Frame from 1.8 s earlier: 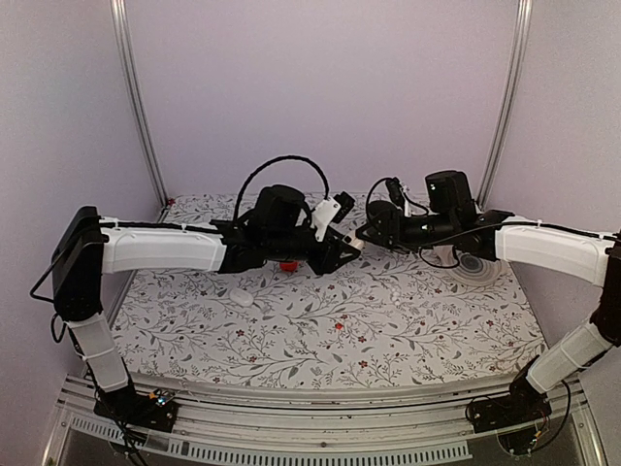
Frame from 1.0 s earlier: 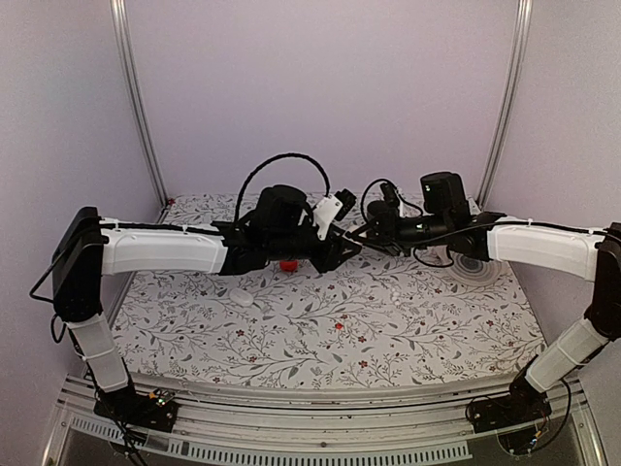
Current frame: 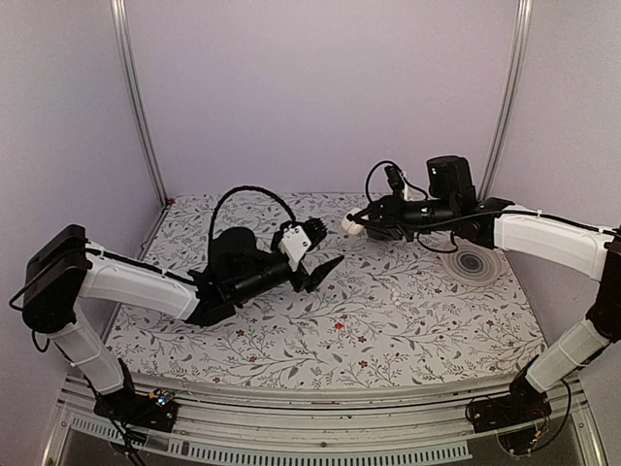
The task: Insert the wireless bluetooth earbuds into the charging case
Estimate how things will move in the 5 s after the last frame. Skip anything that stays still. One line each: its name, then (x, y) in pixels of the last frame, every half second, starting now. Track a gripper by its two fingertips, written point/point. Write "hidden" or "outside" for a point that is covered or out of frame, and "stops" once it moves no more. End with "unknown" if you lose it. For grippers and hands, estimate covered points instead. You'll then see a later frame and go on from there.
white earbud charging case: (353, 222) (353, 227) (353, 232) (354, 235) (355, 238) (354, 239) (348, 238) (351, 251) (339, 242) (337, 234) (340, 241)
robot's left gripper: (322, 227)/(343, 259) (324, 223)/(342, 249) (338, 239)/(346, 257) (339, 234)/(346, 249) (345, 235)/(351, 248) (348, 239)/(351, 246) (336, 229)/(342, 238) (338, 252)/(344, 262) (322, 242)/(329, 249) (326, 238)/(333, 245) (328, 240)/(333, 247)
robot's right gripper: (357, 219)/(361, 222) (355, 220)/(358, 225) (358, 228)/(361, 233) (359, 233)/(361, 238) (359, 237)/(361, 242) (358, 235)/(360, 241) (357, 230)/(364, 242) (365, 224)/(376, 233) (354, 230)/(365, 245) (347, 228)/(357, 245) (346, 230)/(355, 247)

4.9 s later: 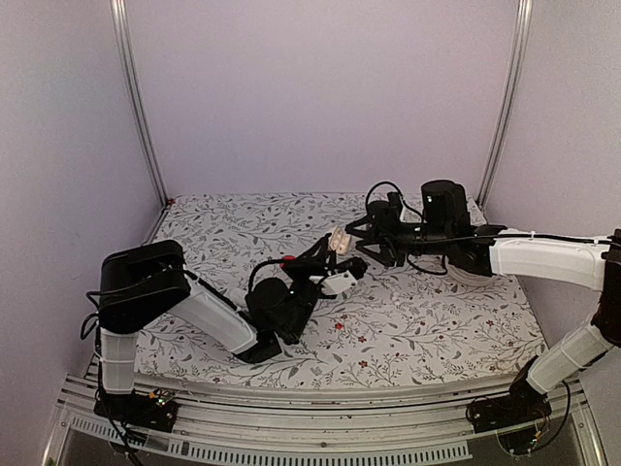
white earbud charging case: (340, 241) (340, 241) (340, 239) (346, 245) (353, 251) (350, 261) (345, 270) (343, 272) (343, 273) (335, 270) (307, 249)
robot's left gripper: (327, 240)/(333, 247) (330, 241)/(335, 247) (326, 236)/(338, 248) (335, 234)/(351, 263) (330, 243)/(334, 267) (337, 269)/(332, 286) (339, 274)/(334, 289) (341, 276)/(337, 289) (342, 280)/(339, 287) (333, 284)/(330, 293) (307, 262)/(310, 269)
robot's right gripper: (346, 229)/(356, 246) (343, 242)/(347, 248) (346, 242)/(348, 246) (366, 220)/(369, 222) (368, 237)/(370, 236) (356, 254)/(358, 251) (350, 263)/(351, 260) (349, 266)/(351, 262) (349, 266)/(351, 263) (352, 254)/(362, 240) (367, 254)/(380, 247)

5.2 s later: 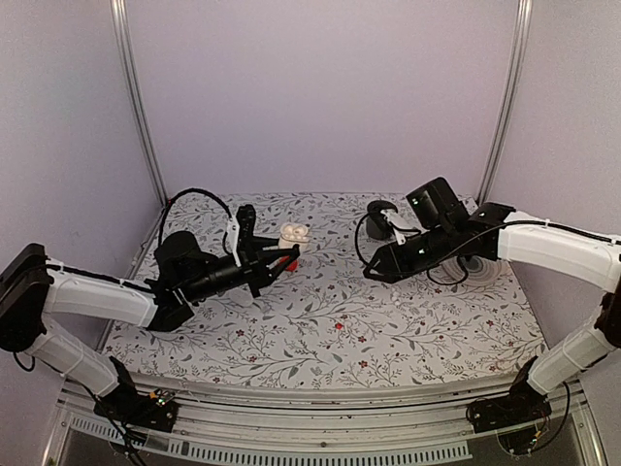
white earbud charging case: (294, 238) (274, 230) (258, 223) (258, 223) (259, 224) stops
robot's left gripper: (293, 245)/(298, 252) (266, 231)/(272, 236) (259, 231)/(265, 236) (259, 231)/(265, 236) (259, 231)/(265, 236) (261, 234)/(268, 240) stops
robot's right gripper: (365, 274)/(377, 270) (344, 312)/(355, 312) (340, 318)/(350, 318) (338, 323)/(348, 323) (340, 326)/(350, 326) (339, 326)/(353, 324) (340, 322)/(353, 319) (342, 327)/(353, 324) (344, 325)/(352, 323) stops

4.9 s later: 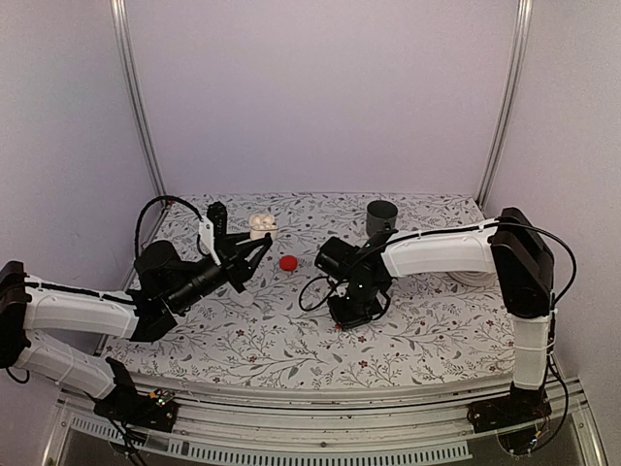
white earbud charging case: (263, 227) (263, 227) (267, 230) (282, 237) (295, 234) (291, 227) (276, 219) (276, 224) stops
white wireless earbud: hidden hidden hidden (354, 251) (347, 220) (352, 248) (368, 304) (369, 327) (364, 322) (363, 324) (366, 327)
robot's left gripper: (263, 235)/(270, 240) (263, 235)/(270, 240) (266, 237)/(272, 242) (282, 249)/(288, 254) (296, 246)/(300, 253) (307, 234)/(310, 243) (278, 226)/(284, 232) (278, 231)/(284, 237) stops
robot's right gripper: (343, 328)/(349, 326) (344, 330)/(348, 328) (353, 324)/(355, 323) (356, 263)/(357, 263) (351, 221)/(353, 222) (343, 211)/(344, 211) (371, 301)/(372, 301) (369, 325)/(379, 326) (365, 317)/(378, 319) (363, 321)/(375, 322) (367, 326)/(379, 327)

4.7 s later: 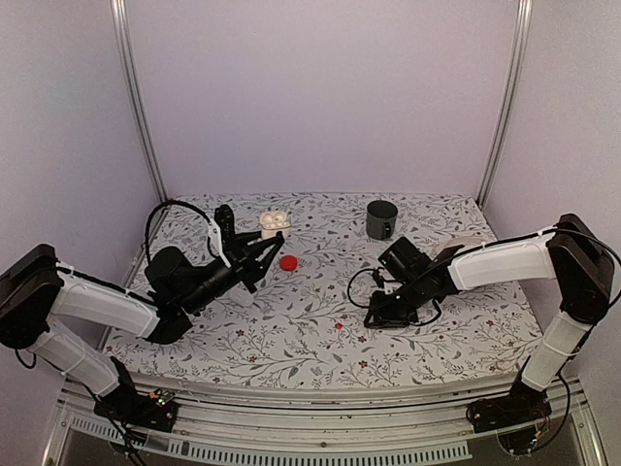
white earbud charging case: (275, 225) (275, 225) (275, 225) (273, 225) (273, 227) (276, 231) (292, 249) (306, 262) (313, 261) stops
white wireless earbud: (365, 326) (366, 328) (368, 330) (366, 329) (364, 328) (365, 322) (366, 292) (366, 259) (364, 233) (357, 229) (345, 231)
robot's left gripper: (277, 233)/(282, 239) (277, 233)/(282, 239) (276, 233)/(282, 239) (275, 233)/(281, 239) (274, 234)/(280, 240) (274, 234)/(280, 240) (286, 249)/(291, 255) (307, 272)/(310, 281) (313, 265)/(315, 275) stops
robot's right gripper: (366, 324)/(378, 325) (369, 328)/(378, 329) (369, 327)/(376, 328) (366, 327)/(375, 327) (366, 327)/(371, 327) (368, 324)/(373, 324) (367, 294)/(373, 294) (367, 248)/(372, 249) (366, 228)/(370, 228) (356, 223)/(361, 224) (345, 228)/(350, 228)

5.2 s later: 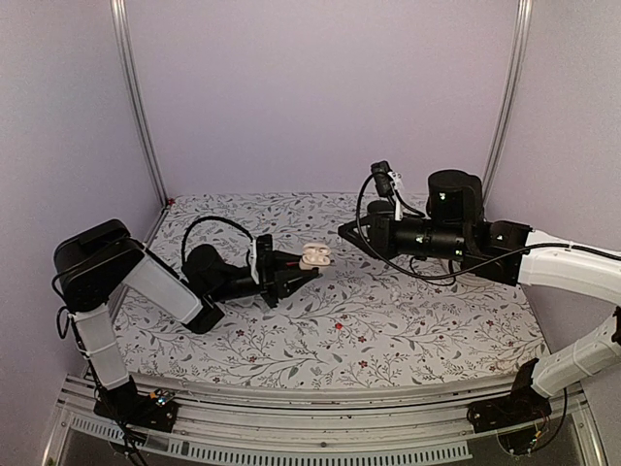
white earbud charging case: (315, 256) (315, 252) (315, 256) (314, 253) (310, 244) (309, 247) (309, 244) (309, 244) (309, 240) (308, 238) (306, 235)
white wireless earbud: (340, 233) (337, 231) (337, 228) (335, 232) (330, 240) (328, 233) (328, 226) stops
robot's left gripper: (315, 262)/(317, 272) (315, 257)/(315, 267) (315, 263)/(314, 272) (315, 260)/(313, 270) (312, 251)/(312, 261) (311, 254)/(313, 266) (309, 246)/(313, 259) (309, 247)/(313, 259) (309, 243)/(314, 255) stops
robot's right gripper: (339, 231)/(344, 230) (336, 233)/(340, 232) (337, 230)/(341, 228) (335, 235)/(338, 232) (329, 244)/(332, 241) (328, 233)/(331, 230) (329, 227)/(331, 224) (329, 228)/(332, 225) (329, 228)/(332, 225) (329, 225)/(332, 222) (327, 230)/(330, 227)

